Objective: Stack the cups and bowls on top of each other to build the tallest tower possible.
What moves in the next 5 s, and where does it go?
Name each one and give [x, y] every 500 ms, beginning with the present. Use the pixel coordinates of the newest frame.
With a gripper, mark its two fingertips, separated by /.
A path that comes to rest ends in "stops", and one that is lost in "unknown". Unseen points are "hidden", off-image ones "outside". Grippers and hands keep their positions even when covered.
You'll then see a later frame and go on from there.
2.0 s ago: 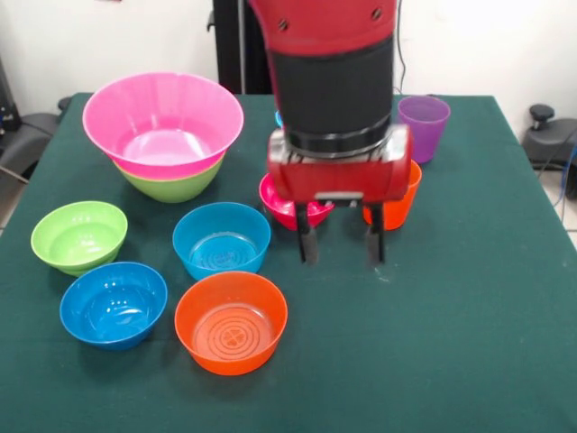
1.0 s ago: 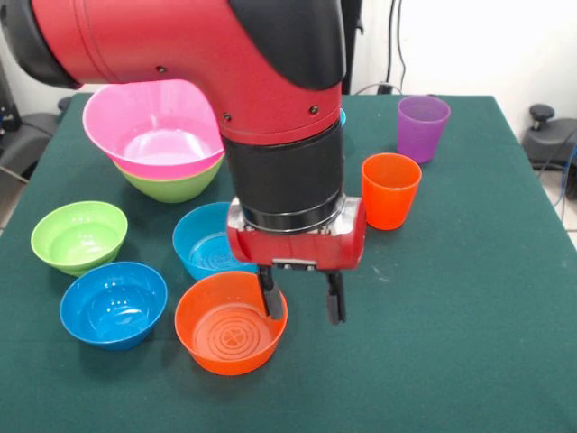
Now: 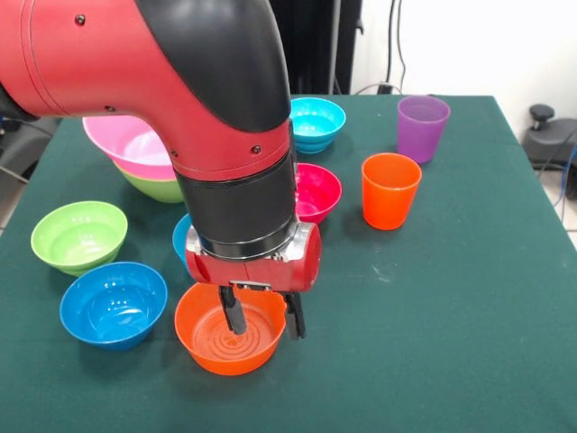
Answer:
gripper: [291, 338]/[249, 332] [301, 332]/[259, 327] [322, 325]/[282, 322] [309, 321]/[309, 321] [308, 322]/[308, 322] [323, 321]/[282, 319] [290, 333]/[250, 330] [259, 336]/[223, 333] [259, 337]/[224, 335] [260, 336]/[224, 334] [257, 333]/[219, 331]

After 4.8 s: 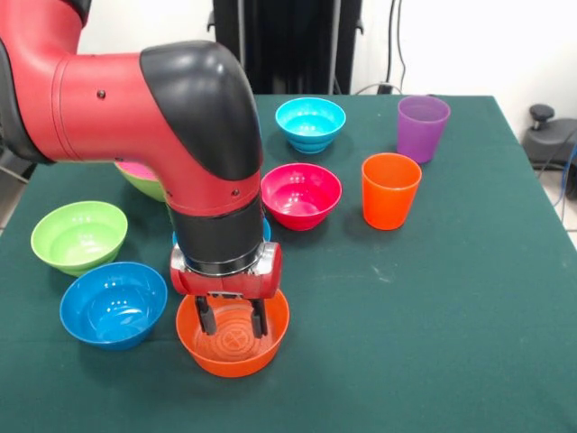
orange bowl: [233, 325] [233, 325] [233, 325] [233, 325] [233, 325] [233, 325] [229, 328] [231, 327] [255, 265] [267, 189] [235, 120]
gripper: [258, 334]/[221, 332] [260, 332]/[221, 330] [277, 331]/[238, 329] [291, 330]/[252, 329] [300, 331]/[262, 330] [308, 331]/[271, 331] [286, 338]/[285, 338] [288, 334]/[288, 334] [324, 267]/[324, 267] [338, 183]/[338, 183] [306, 107]/[306, 107]

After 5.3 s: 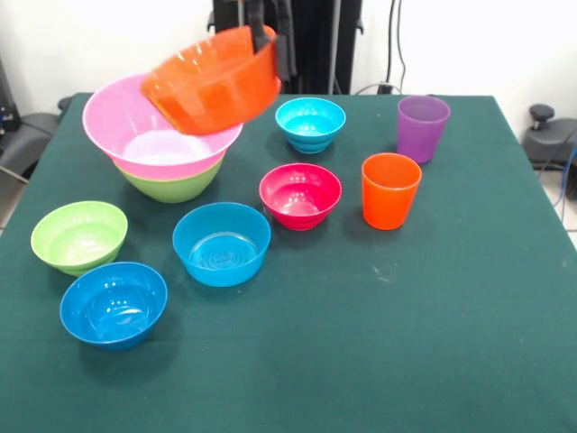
orange bowl: [212, 80] [187, 43] [179, 38] [184, 52] [187, 74] [187, 93] [182, 102] [176, 115] [185, 139] [178, 143] [175, 144]
gripper: [275, 73]/[275, 73] [248, 35]/[248, 35] [236, 29]/[236, 29] [242, 46]/[242, 46] [241, 74]/[241, 74] [236, 92]/[236, 92] [233, 102]/[233, 102] [211, 98]/[211, 98] [229, 94]/[197, 95] [233, 94]/[200, 95] [240, 98]/[208, 99]

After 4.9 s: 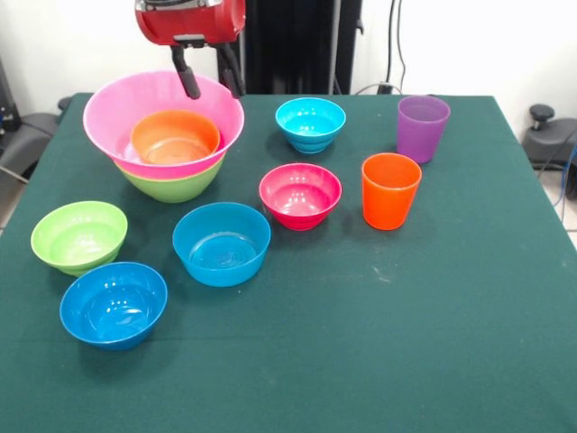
translucent blue bowl: [222, 244] [222, 244] [222, 244] [222, 244] [222, 244] [222, 244] [222, 244] [222, 243] [222, 242] [232, 239] [238, 239]
gripper: [237, 96]/[205, 97] [266, 109]/[234, 111] [341, 146]/[302, 150] [346, 210]/[304, 213] [314, 246]/[274, 248] [310, 239]/[273, 241] [303, 215]/[266, 217] [293, 223]/[257, 224] [301, 247]/[267, 249] [296, 266]/[261, 268] [286, 269]/[252, 270]

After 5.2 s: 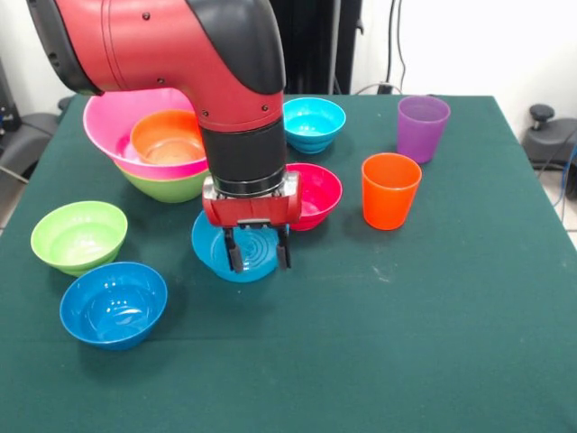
translucent blue bowl: [238, 240] [240, 244] [240, 244] [241, 244] [245, 243] [248, 244] [245, 249] [243, 244] [235, 244] [222, 205] [211, 155]
gripper: [282, 268]/[248, 269] [259, 249]/[224, 249] [269, 233]/[235, 233] [289, 233]/[255, 233] [295, 234]/[262, 235] [303, 240]/[271, 241] [310, 244]/[279, 246] [302, 242]/[281, 243] [284, 248]/[284, 248] [277, 226]/[277, 226] [268, 159]/[268, 159]

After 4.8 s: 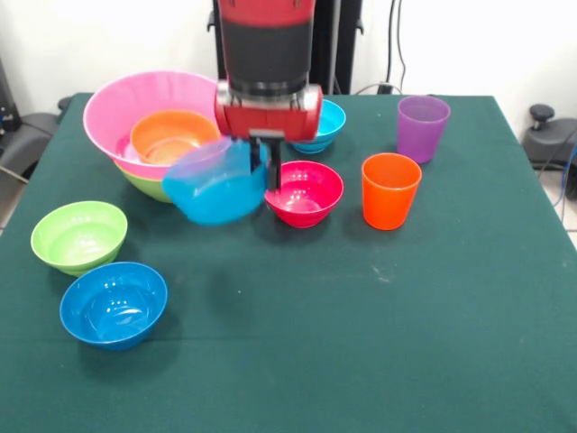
translucent blue bowl: [215, 180] [207, 130] [188, 91] [149, 50] [139, 37] [163, 42] [176, 68] [184, 103] [195, 109] [190, 106] [182, 108]
gripper: [270, 189]/[270, 189] [264, 139]/[264, 139] [244, 98]/[244, 98] [205, 58]/[205, 58] [194, 47]/[194, 47] [217, 53]/[217, 53] [228, 78]/[228, 78] [234, 115]/[234, 115] [243, 118]/[243, 118] [234, 113]/[234, 113] [226, 115]/[226, 115]

